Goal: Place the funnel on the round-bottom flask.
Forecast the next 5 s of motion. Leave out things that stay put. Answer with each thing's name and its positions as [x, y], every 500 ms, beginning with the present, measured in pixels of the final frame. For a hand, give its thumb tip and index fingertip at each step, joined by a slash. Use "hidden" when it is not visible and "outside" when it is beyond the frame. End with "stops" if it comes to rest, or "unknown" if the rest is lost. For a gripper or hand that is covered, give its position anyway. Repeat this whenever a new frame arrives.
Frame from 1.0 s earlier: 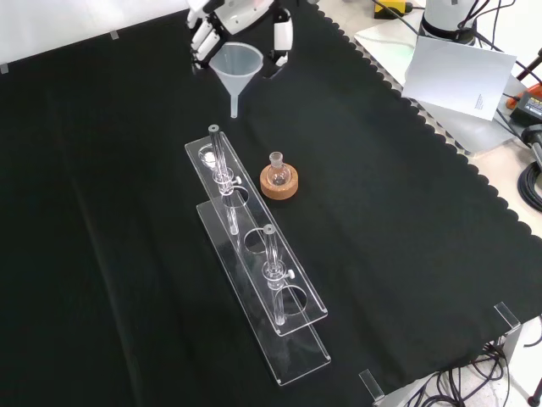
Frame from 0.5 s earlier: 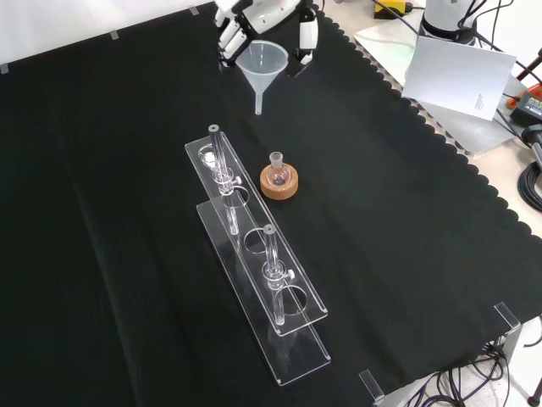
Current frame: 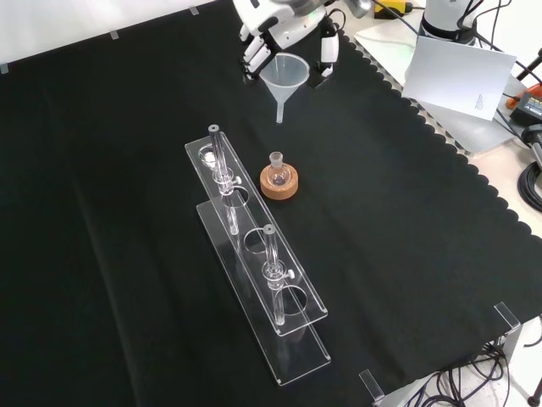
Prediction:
translucent plastic funnel: [284, 80] [286, 97] [284, 117] [279, 116] [275, 117] [276, 123] [277, 127] [275, 129] [275, 133] [274, 137] [274, 140]
white five-fingered robot hand: [312, 83]/[252, 80] [314, 100]/[255, 98] [310, 119]/[253, 121] [305, 119]/[247, 119] [301, 121]/[244, 119] [302, 125]/[246, 125] [302, 129]/[246, 130] [301, 132]/[245, 133] [299, 135]/[244, 136] [299, 139]/[244, 140] [298, 142]/[244, 144]

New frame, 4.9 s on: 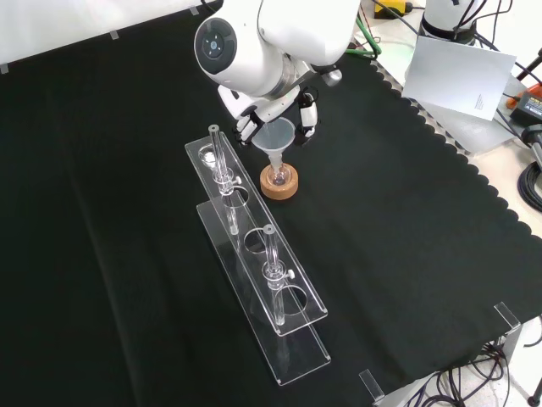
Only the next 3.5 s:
white five-fingered robot hand: [298, 142]/[244, 144] [300, 142]/[245, 145] [301, 141]/[245, 145] [301, 138]/[244, 143] [301, 137]/[243, 142] [301, 138]/[242, 143] [306, 135]/[235, 138] [306, 119]/[230, 114]

